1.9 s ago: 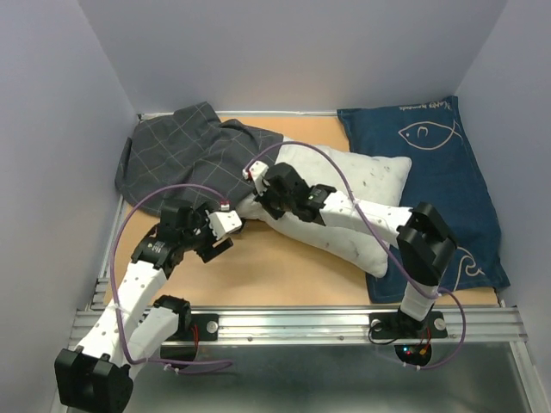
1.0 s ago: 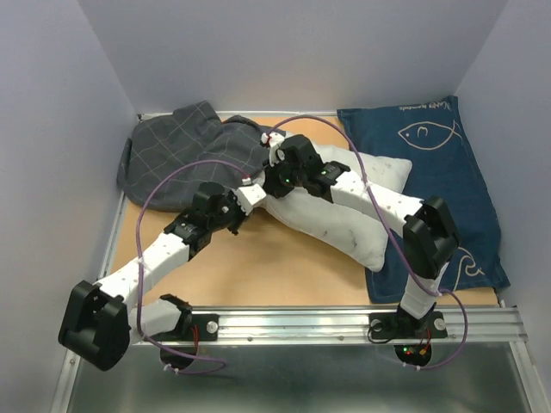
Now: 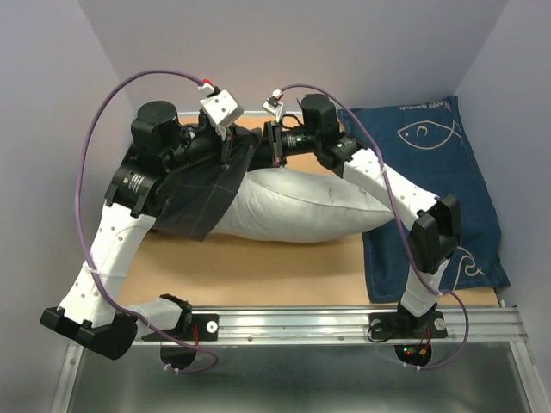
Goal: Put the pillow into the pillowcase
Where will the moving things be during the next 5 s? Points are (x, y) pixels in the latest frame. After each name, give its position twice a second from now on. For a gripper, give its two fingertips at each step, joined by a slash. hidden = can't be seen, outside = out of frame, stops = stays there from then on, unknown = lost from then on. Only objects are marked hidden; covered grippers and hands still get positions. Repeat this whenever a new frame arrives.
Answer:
white pillow: (291, 200) (287, 200) (291, 191) (288, 183) (288, 179) (286, 179) (277, 175) (278, 171) (280, 168) (285, 166) (291, 163)
dark grey checked pillowcase: (195, 181) (177, 203) (179, 208) (176, 200) (176, 195) (177, 193) (201, 155) (206, 142) (205, 138) (201, 136) (198, 134)
left gripper: (226, 169)/(222, 165) (238, 167)/(229, 162) (241, 169)/(224, 160) (236, 173)/(220, 165) (238, 170)/(225, 164) (243, 153)/(236, 150) (288, 144)/(282, 142) (240, 151)/(233, 140) (182, 158)/(174, 138) (198, 179)/(186, 167) (213, 200)/(198, 196)
right gripper: (257, 153)/(258, 162) (277, 144)/(284, 150) (305, 137)/(322, 138) (331, 150)/(351, 151) (346, 167)/(366, 169) (345, 169)/(360, 170) (325, 165)/(338, 167) (320, 166)/(335, 164) (317, 169)/(334, 162) (284, 176)/(297, 175) (251, 182)/(260, 188)

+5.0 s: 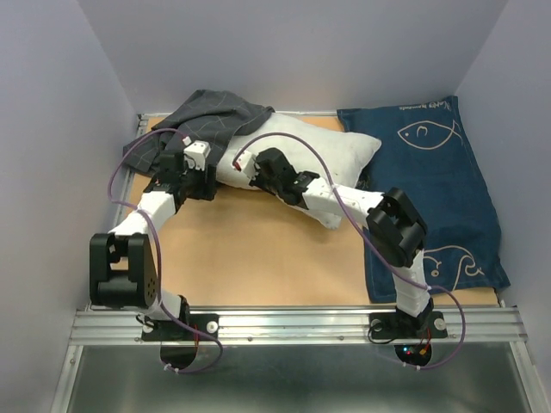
white pillow: (291, 163) (288, 159) (290, 170) (298, 175) (305, 171) (306, 170) (306, 170) (306, 170) (306, 170) (305, 167) (300, 171)
dark grey checked pillowcase: (198, 134) (198, 149) (203, 171) (214, 180) (223, 180) (224, 181) (224, 181) (221, 179) (208, 170) (219, 172) (213, 170)
left gripper: (213, 200)/(198, 196) (253, 181)/(245, 179) (251, 184)/(238, 190) (188, 182)/(175, 184) (152, 165)/(141, 160) (154, 170)/(144, 166) (153, 173)/(145, 170) (147, 160)/(142, 158) (127, 89)/(122, 88) (174, 137)/(162, 132) (227, 155)/(211, 147)
right gripper: (251, 182)/(260, 188) (272, 159)/(278, 164) (281, 183)/(289, 185) (295, 198)/(304, 199) (309, 192)/(319, 194) (311, 193)/(320, 194) (311, 193)/(321, 194) (312, 193)/(321, 195) (312, 194)/(321, 195) (301, 185)/(312, 185) (295, 182)/(308, 183)

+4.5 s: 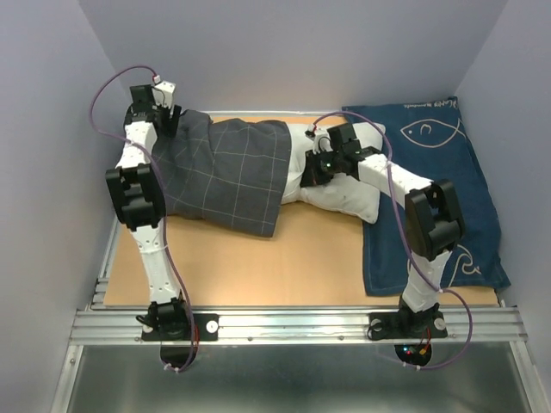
white pillow: (305, 167) (300, 171) (301, 172) (299, 175) (295, 178) (292, 177) (294, 173) (298, 171) (299, 168) (292, 157) (284, 157)
dark grey checked pillowcase: (219, 172) (213, 170) (200, 168) (197, 167) (197, 167) (204, 157) (213, 140) (215, 139) (213, 137) (206, 129) (196, 122)
left gripper: (174, 137)/(162, 132) (227, 155)/(211, 147) (274, 157)/(258, 149) (287, 143)/(274, 139) (289, 141)/(282, 139) (298, 134)/(288, 134) (253, 131)/(240, 123) (180, 152)/(171, 138) (206, 193)/(190, 203) (224, 184)/(209, 195) (217, 173)/(203, 182)
right gripper: (301, 185)/(312, 185) (295, 182)/(308, 183) (334, 132)/(356, 139) (330, 153)/(350, 157) (328, 159)/(344, 163) (325, 160)/(342, 164) (294, 167)/(316, 180) (248, 184)/(267, 202) (242, 181)/(253, 188) (252, 143)/(262, 154) (254, 126)/(265, 139)

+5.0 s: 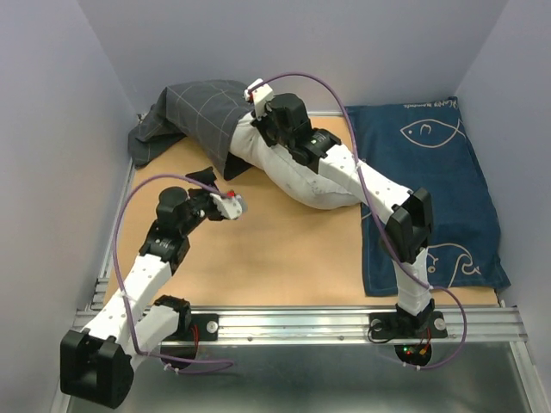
dark grey checked pillowcase: (196, 122) (196, 122) (196, 121) (198, 124) (200, 122) (201, 121) (199, 126) (193, 150) (184, 172) (177, 179) (177, 179)
left gripper: (214, 170)/(200, 181) (244, 183)/(233, 182) (259, 181)/(249, 181) (286, 209)/(272, 212) (273, 190)/(262, 190) (260, 170)/(252, 168) (262, 167)/(255, 164) (262, 192)/(256, 187) (257, 199)/(247, 192) (254, 177)/(239, 169) (256, 166)/(244, 163)
right gripper: (254, 126)/(265, 139) (254, 126)/(265, 140) (253, 131)/(264, 144) (254, 140)/(262, 150) (258, 137)/(267, 147) (263, 133)/(272, 143) (264, 136)/(273, 144) (265, 147)/(274, 152) (263, 168)/(274, 171) (266, 178)/(283, 181) (297, 142)/(322, 148)

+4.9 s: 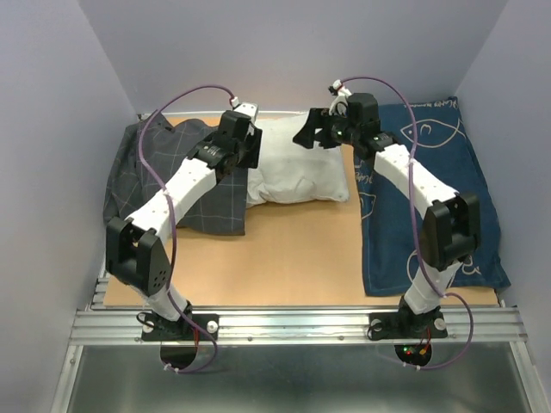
white pillow: (278, 163) (278, 163) (279, 167) (289, 176) (278, 185) (277, 186) (276, 187) (282, 180) (300, 147) (263, 197) (250, 194)
dark grey checked pillowcase: (177, 179) (177, 179) (193, 169) (196, 177) (188, 176) (191, 173) (195, 169) (212, 153) (231, 131) (175, 171) (165, 190)
left gripper: (256, 168)/(243, 164) (257, 160)/(251, 158) (287, 146)/(281, 145) (290, 149)/(284, 149) (280, 150)/(268, 147) (283, 144)/(273, 143) (287, 139)/(280, 138) (302, 129)/(296, 129) (270, 127)/(264, 129) (231, 224)/(223, 221) (219, 195)/(203, 193)
right gripper: (294, 140)/(320, 146) (306, 150)/(329, 153) (303, 154)/(321, 157) (315, 165)/(331, 169) (314, 180)/(336, 186) (317, 175)/(336, 180) (321, 170)/(336, 173) (324, 159)/(336, 163) (327, 140)/(338, 150) (309, 235)/(318, 249) (310, 219)/(322, 258)

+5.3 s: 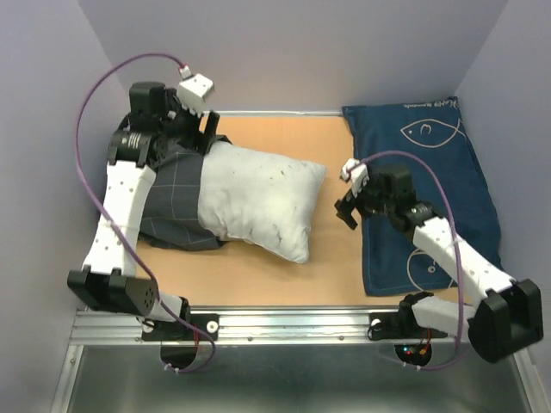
white pillow: (246, 198) (246, 198) (254, 191) (273, 170) (283, 169) (286, 179) (285, 178) (279, 176) (275, 191) (277, 182) (280, 173)
dark grey checked pillowcase: (167, 191) (164, 189) (193, 157) (234, 117) (246, 124) (243, 122) (239, 124) (220, 136) (189, 179) (191, 177) (199, 170)
left gripper: (206, 154)/(189, 145) (213, 147)/(200, 143) (275, 147)/(266, 145) (298, 145)/(290, 144) (260, 157)/(245, 149) (248, 183)/(239, 175) (258, 176)/(252, 173) (307, 172)/(300, 171) (274, 196)/(265, 193) (279, 179)/(271, 178) (303, 169)/(296, 168)
right gripper: (337, 206)/(354, 228) (307, 189)/(327, 194) (302, 187)/(320, 191) (308, 173)/(325, 179) (321, 170)/(344, 184) (326, 187)/(347, 201) (325, 186)/(344, 198) (319, 176)/(336, 187) (317, 185)/(337, 197) (325, 210)/(343, 214) (305, 189)/(321, 195)

